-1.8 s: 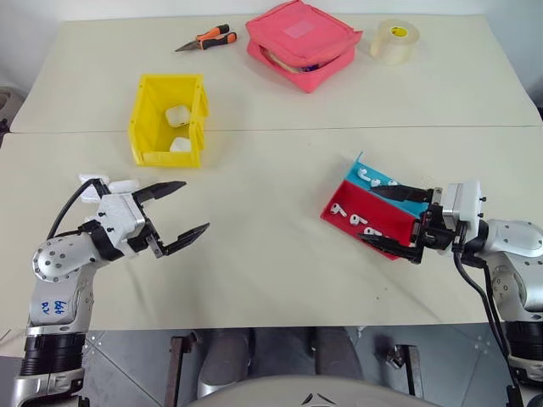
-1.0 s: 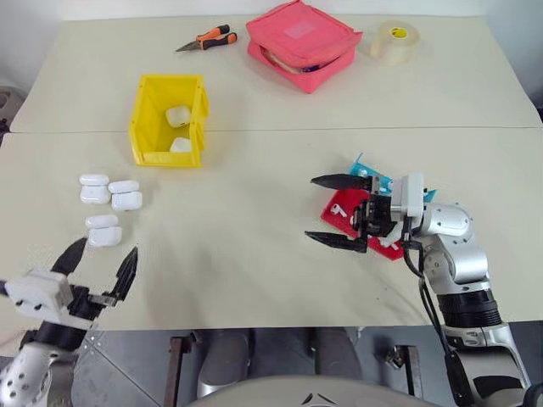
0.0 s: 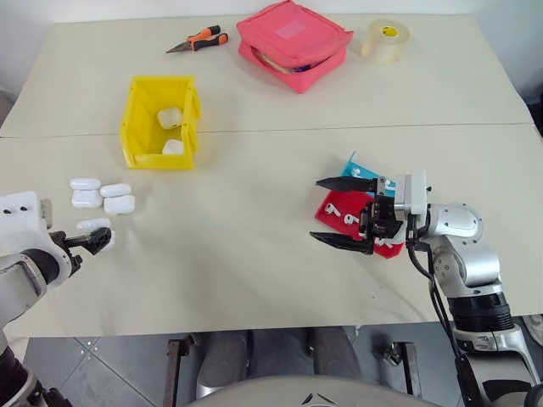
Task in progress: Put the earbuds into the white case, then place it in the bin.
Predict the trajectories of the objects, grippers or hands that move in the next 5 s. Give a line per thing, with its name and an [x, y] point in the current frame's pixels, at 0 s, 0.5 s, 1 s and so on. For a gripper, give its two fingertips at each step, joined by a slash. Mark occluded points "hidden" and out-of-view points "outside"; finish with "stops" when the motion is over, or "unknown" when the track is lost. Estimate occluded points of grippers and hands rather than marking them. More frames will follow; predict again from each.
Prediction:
white earbud case: [96, 235] [99, 231] [102, 231] [180, 220] [257, 210] [292, 202] [305, 215] [311, 227] [310, 229] [309, 230] [300, 227]
white earbud: [383, 242] [385, 242] [384, 242] [386, 243] [387, 243] [388, 243] [391, 245] [392, 245] [391, 245] [391, 245] [400, 237]
red and blue tray: [372, 209] [373, 209] [373, 209] [375, 209] [376, 210] [377, 210] [380, 211] [382, 212] [382, 212] [381, 212] [386, 214]
left gripper: [64, 234]/[109, 230] [82, 239]/[123, 238] [87, 237]/[123, 236] [170, 218]/[198, 234] [253, 200]/[273, 233] [289, 189]/[307, 229] [302, 199]/[319, 244] [309, 207]/[325, 256] [308, 209]/[324, 258] [307, 210]/[322, 260] [298, 208]/[312, 257]
right gripper: [316, 183]/[309, 233] [315, 182]/[307, 232] [316, 181]/[305, 231] [365, 194]/[347, 240] [415, 207]/[389, 250] [435, 221]/[405, 259] [415, 228]/[389, 263] [396, 230]/[382, 256] [389, 235]/[384, 249] [388, 239]/[384, 248] [397, 232]/[393, 242]

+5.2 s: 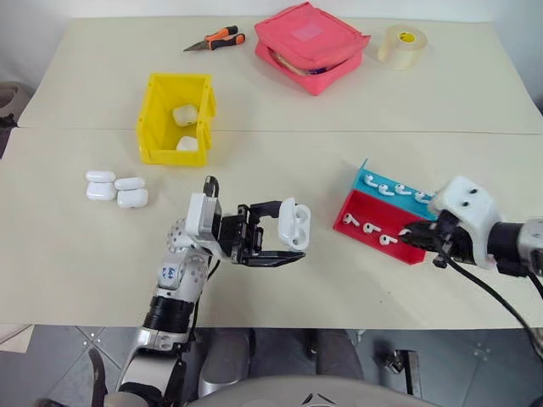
white earbud case: [294, 225] [299, 215] [294, 213] [296, 213] [297, 213] [299, 213] [300, 212] [303, 210] [308, 209] stops
white earbud: [407, 232] [375, 197] [316, 184] [308, 191] [305, 197] [307, 203] [306, 203] [308, 201] [312, 200] stops
left gripper: [293, 207]/[306, 254] [297, 198]/[309, 245] [294, 198]/[305, 243] [294, 199]/[305, 243] [295, 200]/[307, 243] [298, 200]/[309, 242] [299, 199]/[309, 239] [301, 197]/[312, 235] [306, 197]/[318, 235] stops
right gripper: [404, 226]/[400, 238] [372, 187]/[363, 199] [314, 172]/[305, 187] [307, 179]/[298, 193] [308, 179]/[295, 199] [358, 184]/[332, 219] [456, 224]/[420, 256] [456, 200]/[426, 235] [438, 170]/[416, 203] [420, 177]/[409, 205] [417, 183]/[411, 200]

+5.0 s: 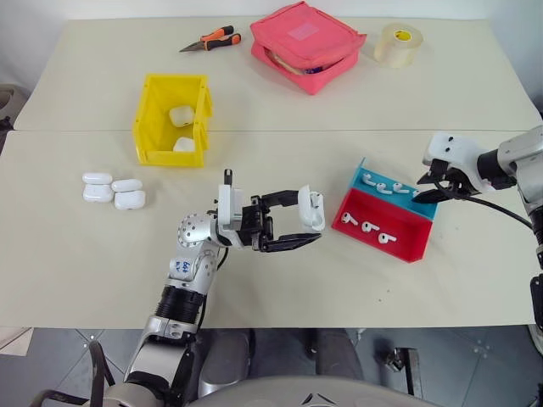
white earbud case: [311, 209] [311, 208] [312, 208] [313, 203] [314, 198] [315, 193] [311, 191] [291, 192] [300, 209] [295, 212] [227, 192]
white earbud: [316, 199] [316, 199] [316, 198] [317, 193] [317, 188] [318, 182] [316, 181] [297, 183] hidden hidden hidden
white earbud: [419, 196] [419, 194] [416, 190] [382, 189] [349, 188] [322, 189] [318, 195] [297, 201] hidden hidden hidden
left gripper: [310, 196]/[322, 235] [310, 195]/[322, 234] [311, 195]/[323, 233] [311, 191]/[323, 228] [312, 187]/[323, 223] [313, 182]/[323, 219] [310, 180]/[320, 216] [291, 181]/[298, 215] [298, 193]/[303, 229] [296, 196]/[299, 231] [222, 184]/[240, 206]
right gripper: [417, 183]/[411, 200] [417, 187]/[414, 198] [413, 185]/[411, 194] [381, 183]/[377, 193] [348, 181]/[343, 192] [322, 182]/[316, 193] [319, 187]/[313, 199] [345, 189]/[340, 199] [297, 192]/[295, 198] [337, 215]/[335, 220] [358, 174]/[335, 215]

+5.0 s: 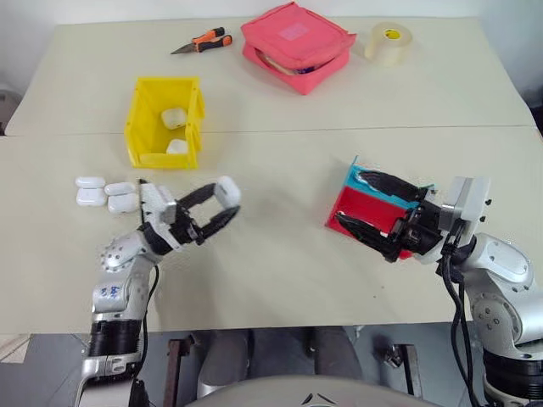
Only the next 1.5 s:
white earbud case: [227, 192] [210, 170] [193, 148] [177, 131]
left gripper: [222, 184]/[240, 206] [203, 155]/[227, 175] [183, 125]/[214, 145] [168, 116]/[201, 142]
right gripper: [358, 174]/[335, 215] [356, 173]/[333, 216] [354, 172]/[330, 218] [352, 176]/[331, 226]

